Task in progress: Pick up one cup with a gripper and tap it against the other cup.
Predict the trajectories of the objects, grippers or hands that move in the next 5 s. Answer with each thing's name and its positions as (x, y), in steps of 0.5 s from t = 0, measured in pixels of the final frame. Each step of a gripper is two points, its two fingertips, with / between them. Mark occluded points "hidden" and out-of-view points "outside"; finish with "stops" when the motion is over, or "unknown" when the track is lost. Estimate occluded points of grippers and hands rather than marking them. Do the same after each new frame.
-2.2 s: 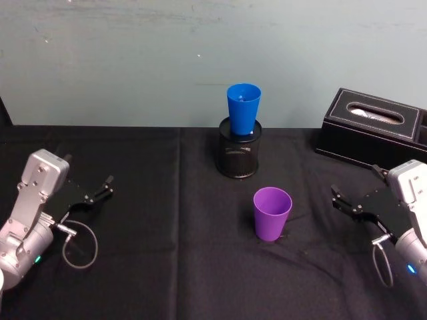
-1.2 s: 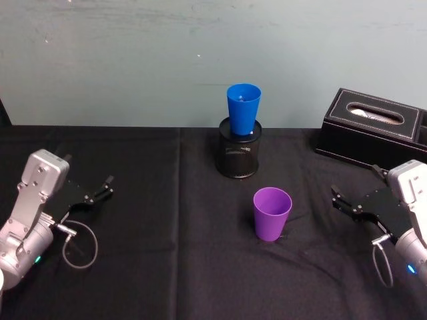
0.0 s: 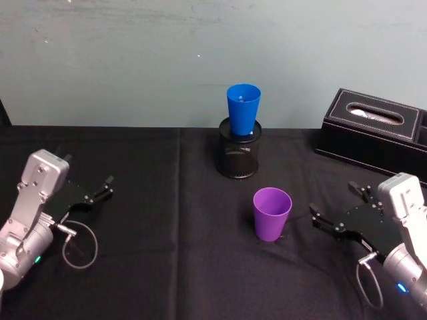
robot's right gripper: (313, 209)/(350, 187) (301, 221)/(338, 198) (285, 229)/(321, 205) (268, 230)/(304, 207) (265, 226)/(300, 205) (261, 221)/(295, 200) (252, 218)/(285, 198) (250, 219)/(283, 198) (253, 216)/(279, 200) stops

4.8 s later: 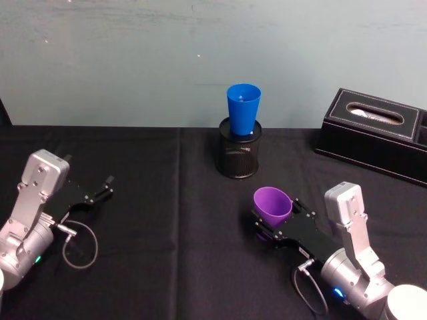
purple plastic cup: (272, 213) (272, 211) (279, 194) (291, 177) (292, 175) (292, 175) (290, 168) (286, 153) (280, 135) (274, 123) (265, 119)
robot's right gripper: (254, 215)/(278, 200) (255, 214)/(280, 199) (260, 198)/(286, 182) (272, 177)/(300, 164) (273, 175)/(302, 163) (273, 176)/(301, 163) (272, 173)/(300, 161) (269, 151)/(297, 139) (261, 134)/(288, 123) (256, 122)/(282, 111) (247, 119)/(273, 106)

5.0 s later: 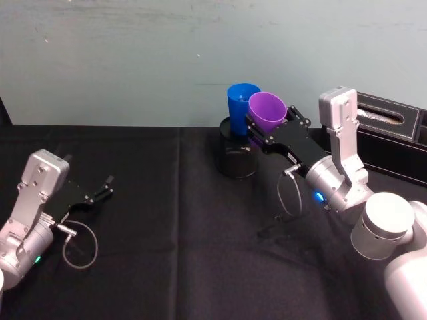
purple plastic cup: (265, 119) (262, 115) (259, 112) (258, 109) (258, 109) (258, 109) (259, 112) (262, 118) (266, 125) (270, 138) (274, 147)
robot's right gripper: (247, 119)/(273, 106) (245, 116)/(271, 104) (242, 112)/(267, 100) (241, 110)/(266, 97) (240, 109)/(265, 97) (241, 109)/(265, 97) (242, 112)/(267, 99) (244, 117)/(269, 104) (249, 124)/(275, 110) (252, 140)/(277, 126) (257, 150)/(284, 136)

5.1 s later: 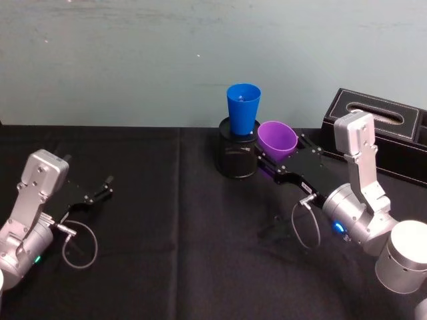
purple plastic cup: (275, 148) (274, 148) (274, 148) (276, 153) (280, 162) (283, 175) (280, 187) (282, 197) (278, 204) (277, 208) (276, 211)
robot's right gripper: (257, 149)/(284, 136) (257, 149)/(283, 136) (257, 149)/(283, 135) (259, 154)/(285, 140) (262, 163)/(289, 149) (265, 176)/(290, 161) (262, 188)/(288, 174) (264, 197)/(289, 184) (262, 205)/(286, 191) (260, 210)/(284, 196) (259, 213)/(283, 199)

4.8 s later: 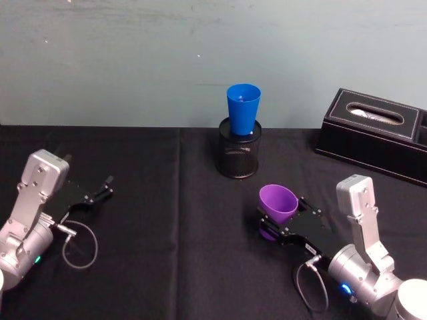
robot's right gripper: (260, 212)/(284, 198) (259, 213)/(283, 200) (260, 213)/(284, 200) (260, 213)/(284, 199) (260, 213)/(284, 199) (257, 215)/(287, 198) (256, 216)/(289, 197) (257, 210)/(290, 191) (256, 199)/(291, 179) (260, 189)/(296, 169) (281, 180)/(318, 165)

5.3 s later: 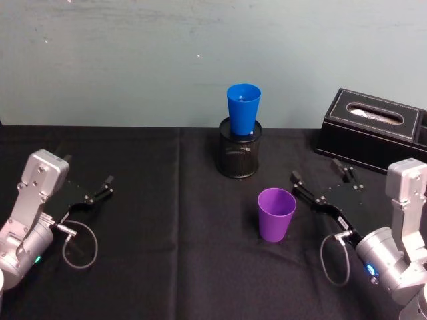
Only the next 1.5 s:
robot's right gripper: (293, 177)/(331, 164) (309, 181)/(348, 172) (313, 190)/(351, 181) (313, 190)/(351, 181)

